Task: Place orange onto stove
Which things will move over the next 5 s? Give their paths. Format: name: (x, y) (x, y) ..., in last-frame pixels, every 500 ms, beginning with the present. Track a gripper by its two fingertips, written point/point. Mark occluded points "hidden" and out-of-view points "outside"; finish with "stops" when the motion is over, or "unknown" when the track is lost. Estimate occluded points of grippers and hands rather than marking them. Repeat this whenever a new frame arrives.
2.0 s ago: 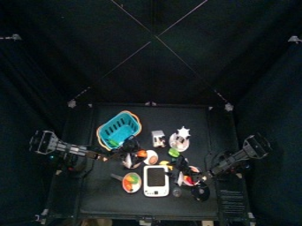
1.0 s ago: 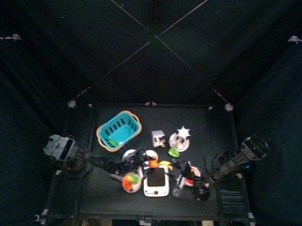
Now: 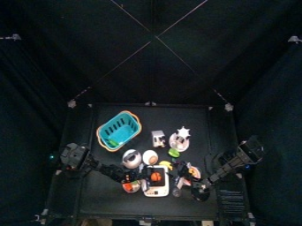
orange toy fruit: (156, 177) (156, 177) (157, 177) (158, 177) (153, 179) (142, 185) (141, 203) (141, 210) stops
left gripper: (158, 172)/(158, 181) (158, 172)/(158, 181) (159, 172)/(159, 182) (159, 170)/(159, 183) (158, 170)/(159, 183) (158, 170)/(159, 183) (158, 170)/(159, 183) (157, 170)/(158, 183) (157, 169)/(157, 183) (156, 168)/(156, 182) (154, 175)/(152, 189)

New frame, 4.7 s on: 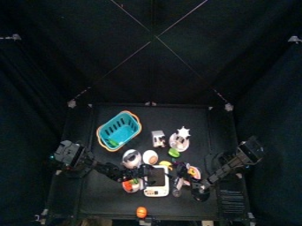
orange toy fruit: (142, 212) (142, 212) (142, 212) (142, 212) (142, 212) (142, 212) (142, 212) (144, 207) (145, 199) (149, 191) (152, 184)
left gripper: (155, 168)/(156, 182) (152, 182)/(150, 195) (149, 195)/(143, 208) (146, 209)/(137, 221) (148, 208)/(139, 221) (149, 208)/(140, 220) (149, 207)/(141, 219) (148, 205)/(142, 212) (149, 197)/(144, 204) (152, 189)/(148, 197) (155, 180)/(152, 189)

